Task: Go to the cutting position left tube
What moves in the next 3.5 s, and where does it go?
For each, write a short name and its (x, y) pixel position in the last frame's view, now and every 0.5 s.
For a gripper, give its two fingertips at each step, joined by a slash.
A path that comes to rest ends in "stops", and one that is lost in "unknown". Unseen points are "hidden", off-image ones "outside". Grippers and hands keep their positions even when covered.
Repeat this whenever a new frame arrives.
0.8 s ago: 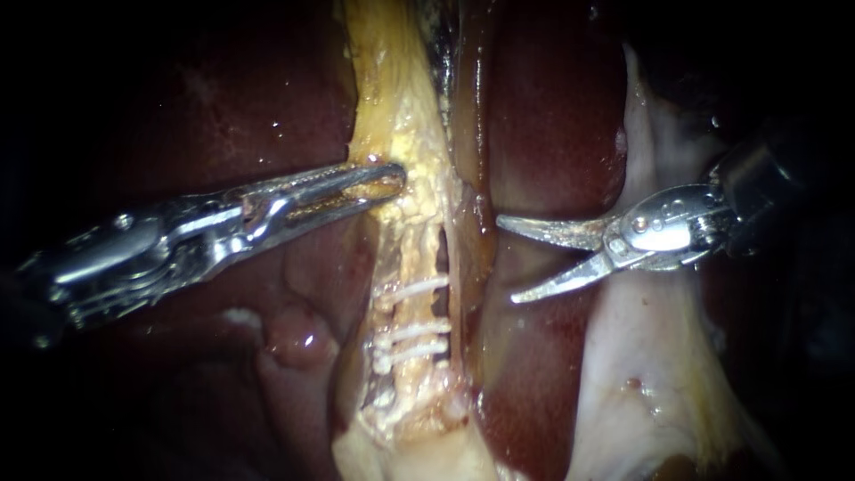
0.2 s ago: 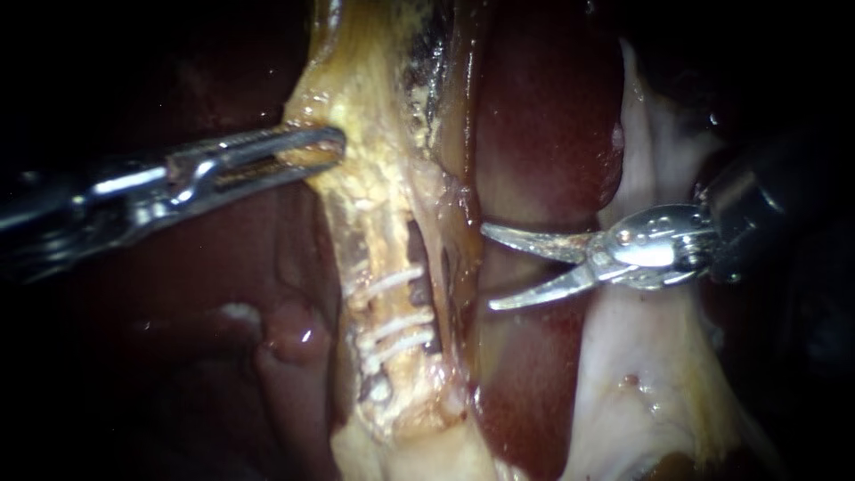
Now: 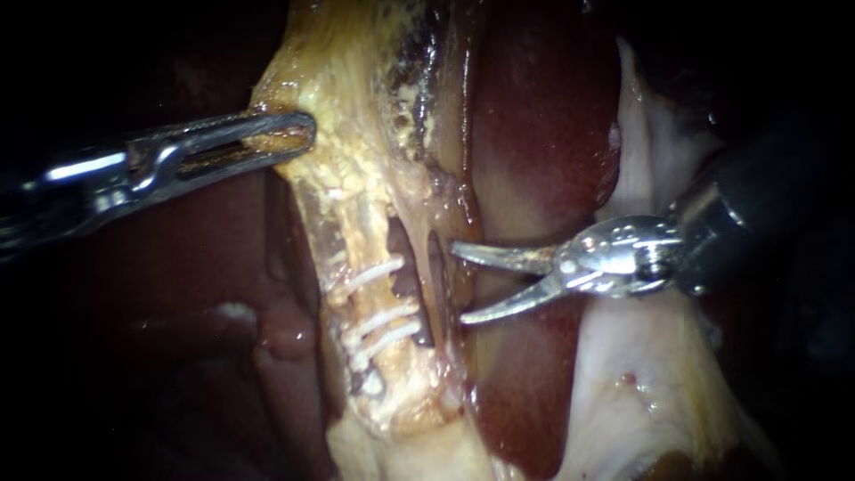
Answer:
right gripper: (453, 247)/(461, 319) (391, 302)/(403, 359) (395, 270)/(401, 326) (392, 285)/(387, 342) (386, 298)/(373, 354) (371, 300)/(354, 354) (356, 301)/(336, 353) (345, 302)/(321, 353)

